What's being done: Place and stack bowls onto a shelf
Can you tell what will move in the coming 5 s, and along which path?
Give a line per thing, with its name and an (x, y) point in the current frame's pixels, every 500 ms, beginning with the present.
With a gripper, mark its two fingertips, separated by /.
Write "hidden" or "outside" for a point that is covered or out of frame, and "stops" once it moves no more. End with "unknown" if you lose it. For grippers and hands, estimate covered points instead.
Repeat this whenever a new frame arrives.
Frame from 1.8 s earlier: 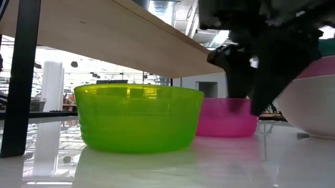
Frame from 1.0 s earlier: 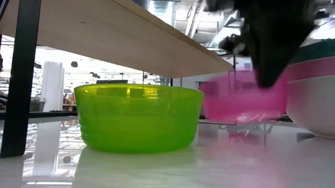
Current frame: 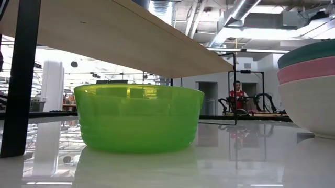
translucent pink bowl: hidden hidden hidden hidden hidden hidden hidden hidden hidden (184, 29) (183, 38)
left gripper: outside outside outside outside outside outside outside outside outside (170, 30)/(164, 32) (169, 39)/(161, 41)

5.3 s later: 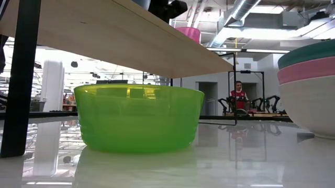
translucent blue bowl: hidden hidden hidden hidden hidden hidden hidden hidden (241, 3) (233, 1) (225, 0)

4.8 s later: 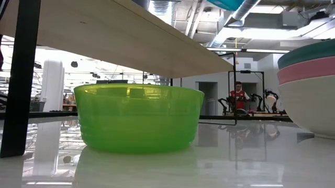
translucent blue bowl: (226, 0) (224, 1) (223, 1) (221, 1) (218, 1) (211, 4) (192, 18) (185, 27) (185, 34) (183, 42) (183, 44)
left gripper: outside outside outside outside outside (193, 2)/(189, 4) (176, 13)/(172, 15) (169, 23)/(165, 25) (169, 31)/(161, 32) (169, 37)/(157, 37) outside

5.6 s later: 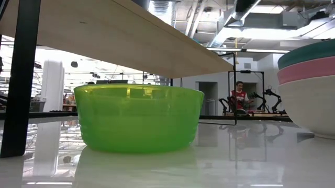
translucent green bowl: (139, 118) (138, 118) (138, 118) (150, 118) (186, 117) (289, 31) hidden hidden hidden hidden hidden
right gripper: outside outside (180, 99)/(196, 97) (190, 120)/(195, 114) (212, 133)/(208, 125) outside outside outside outside outside outside

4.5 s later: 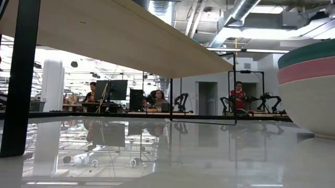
translucent green bowl: hidden hidden hidden hidden hidden hidden (170, 8) (177, 16) (181, 24) (180, 28) (179, 29)
left gripper: outside outside outside outside outside outside (174, 2)/(172, 5) (172, 14)/(168, 17) (169, 25)/(164, 28) (167, 31)/(162, 32) (166, 32)/(161, 33)

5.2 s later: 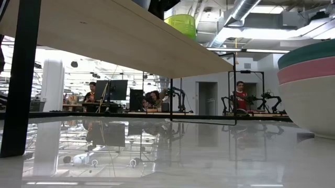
translucent green bowl: (179, 29) (181, 38) (184, 43) stops
dark teal bowl: (330, 74) (330, 74) (330, 74) (330, 74) (330, 74) (330, 74) (330, 74) (328, 63) (311, 18) (284, 6) (270, 0)
opaque pink bowl: (330, 90) (330, 90) (330, 90) (330, 90) (330, 90) (330, 90) (330, 90) (330, 90) (327, 94) (332, 95) (334, 96)
left gripper: (166, 32)/(161, 34) (168, 36)/(158, 36) (170, 25)/(162, 24) outside outside outside outside outside outside outside outside
right gripper: outside outside outside outside outside (333, 69)/(317, 70) (329, 78)/(320, 79) (322, 67)/(318, 69) (314, 26)/(309, 28) outside outside

